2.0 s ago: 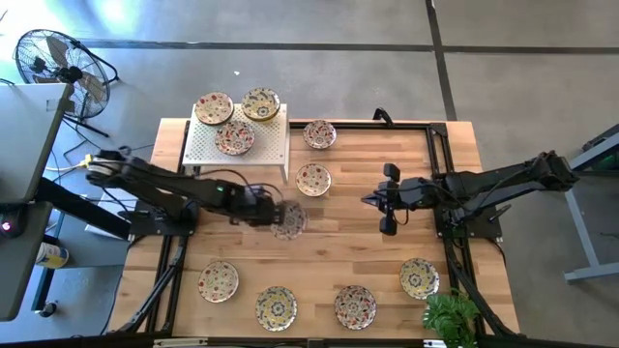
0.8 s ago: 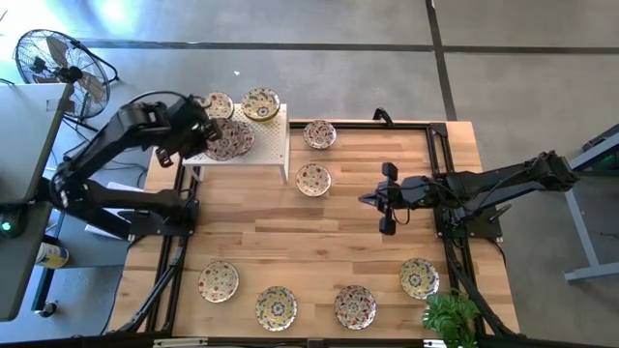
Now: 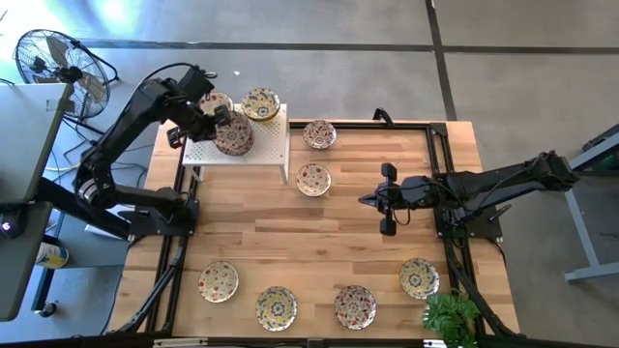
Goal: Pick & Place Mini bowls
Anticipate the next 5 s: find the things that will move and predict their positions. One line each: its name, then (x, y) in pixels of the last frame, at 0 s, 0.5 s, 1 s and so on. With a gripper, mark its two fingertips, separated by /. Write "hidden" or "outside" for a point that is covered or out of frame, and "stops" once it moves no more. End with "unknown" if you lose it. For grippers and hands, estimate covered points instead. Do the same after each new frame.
yellow and blue mini bowl: (419, 278) (419, 278) (419, 278) (419, 278) (419, 278) (419, 278) (419, 278) (419, 278) (402, 269) (367, 250) (323, 227)
robot's left gripper: (215, 138)/(215, 138) (217, 140)/(219, 140) (214, 143)/(219, 141) (214, 124)/(220, 124) (276, 147)/(277, 149) (298, 184)/(298, 184) (284, 187)/(284, 187) (280, 188)/(280, 188) stops
robot's right gripper: (359, 201)/(359, 201) (359, 201)/(359, 201) (359, 199)/(359, 199) (359, 193)/(359, 193) (361, 185)/(361, 185) (364, 204)/(366, 199) (406, 243)/(407, 233) (412, 265)/(411, 257) (412, 266)/(412, 265) (366, 218)/(366, 217) (325, 214)/(326, 213)

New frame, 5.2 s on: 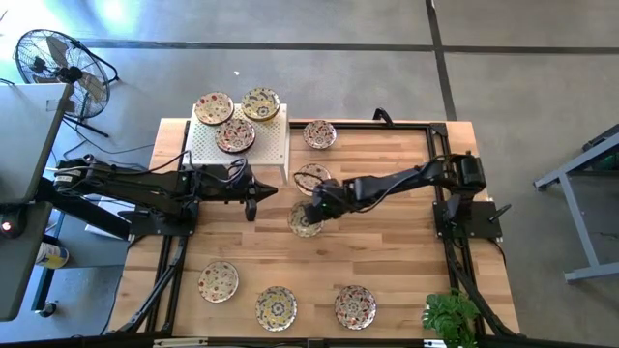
yellow and blue mini bowl: (306, 218) (299, 211) (294, 213) (296, 214) (296, 214) (297, 214) (297, 215) (296, 217) (301, 209) (292, 160) (269, 114)
robot's left gripper: (278, 190)/(278, 190) (275, 199)/(275, 199) (274, 204)/(274, 205) (273, 203)/(273, 203) (278, 207)/(280, 209) (304, 225)/(304, 239) (305, 227)/(308, 239) (302, 232)/(302, 234) (312, 231)/(312, 231) (302, 190)/(302, 191) (273, 116)/(273, 116)
robot's right gripper: (320, 214)/(321, 214) (314, 209)/(316, 208) (306, 218)/(312, 217) (325, 203)/(331, 197) (355, 205)/(356, 203) (367, 200)/(367, 199) (368, 205)/(369, 203) (369, 205)/(369, 204) (368, 203)/(368, 202) (368, 197)/(368, 196) (367, 195)/(367, 194)

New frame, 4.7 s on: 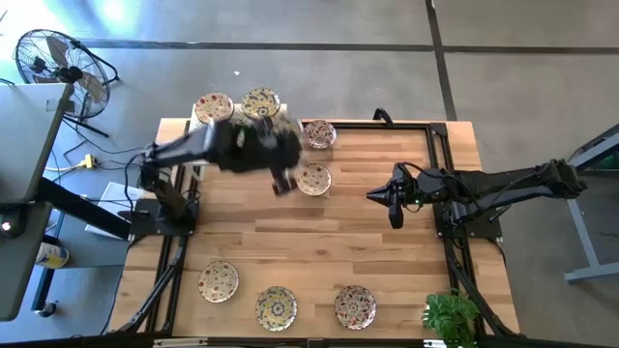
yellow and blue mini bowl: (283, 132) (260, 102) stops
robot's left gripper: (291, 152)/(291, 152) (271, 104)/(271, 104) (270, 102)/(270, 102) (270, 111)/(270, 111) (265, 113)/(270, 118) (270, 112)/(274, 118) (280, 178)/(280, 178) (257, 224)/(257, 225) (231, 251)/(231, 258) (226, 258)/(225, 267) (223, 263)/(222, 268)
robot's right gripper: (367, 197)/(367, 195) (367, 193)/(367, 192) (367, 188)/(367, 187) stops

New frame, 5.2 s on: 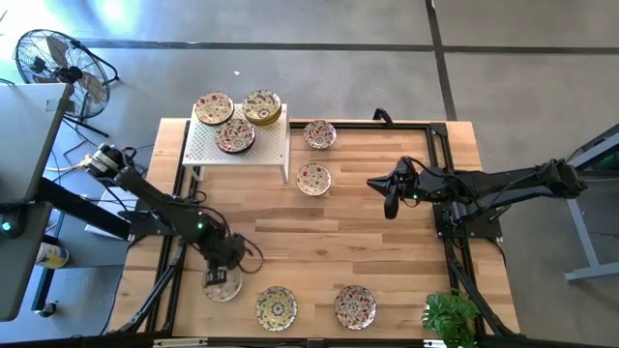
cream speckled mini bowl: (222, 281) (248, 236) (251, 217) (250, 215) (249, 217) (249, 217) (249, 217) (251, 215) (254, 212) (239, 171) (223, 131)
robot's left gripper: (224, 262)/(224, 263) (235, 227)/(235, 227) (236, 218)/(237, 218) (236, 219)/(242, 222) (241, 221)/(244, 229) (244, 232)/(246, 242) (247, 228)/(248, 238) (245, 234)/(246, 237) (257, 233)/(257, 234) (244, 145)/(245, 145) (220, 101)/(220, 101)

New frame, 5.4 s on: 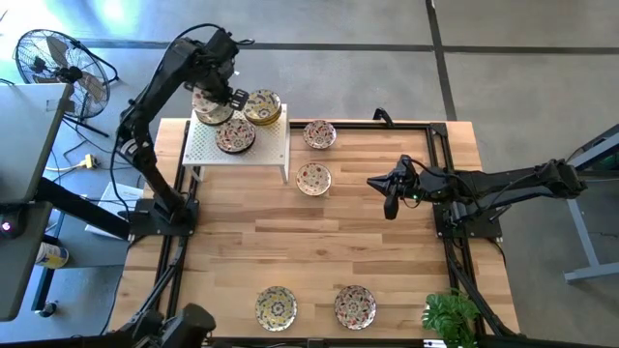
robot's left gripper: (225, 103)/(225, 103) (224, 111)/(224, 112) (220, 109)/(227, 112) (223, 104)/(226, 105) (227, 103)/(228, 103) (228, 108)/(228, 108) (229, 93)/(229, 93) (249, 118)/(249, 118) (246, 143)/(246, 143) (235, 149)/(235, 149) (239, 161)/(239, 161)
robot's right gripper: (367, 182)/(368, 181) (367, 182)/(368, 181) (367, 182)/(368, 181) (367, 182)/(368, 181) (367, 182)/(368, 181) (367, 182)/(368, 181) (367, 171)/(367, 171) (353, 154)/(355, 153) (334, 137)/(342, 137) (328, 141)/(333, 141) (330, 141)/(330, 141)

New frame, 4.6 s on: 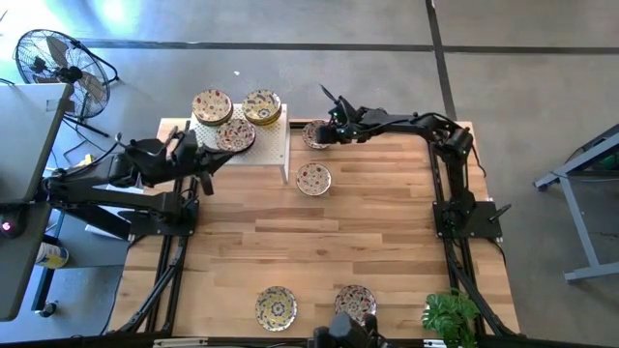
red floral mini bowl: (318, 134) (322, 135) (326, 179) (303, 217) (290, 224) (288, 224) (288, 224) (288, 224) (289, 222) (290, 217) (298, 213)
robot's left gripper: (236, 153)/(236, 153) (239, 161)/(239, 161) (240, 171)/(240, 171) (242, 178)/(242, 179) (244, 179)/(244, 179) (247, 188)/(247, 188) (259, 221)/(259, 221) (281, 230)/(280, 239) (291, 232)/(291, 242) (291, 236)/(291, 236) (299, 236)/(299, 236)
robot's right gripper: (329, 140)/(332, 140) (331, 138)/(332, 138) (347, 170)/(348, 170) (316, 213)/(317, 213) (301, 216)/(302, 216) (295, 204)/(299, 200) (329, 192)/(330, 190) (360, 191)/(360, 191) (368, 191)/(368, 191) stops

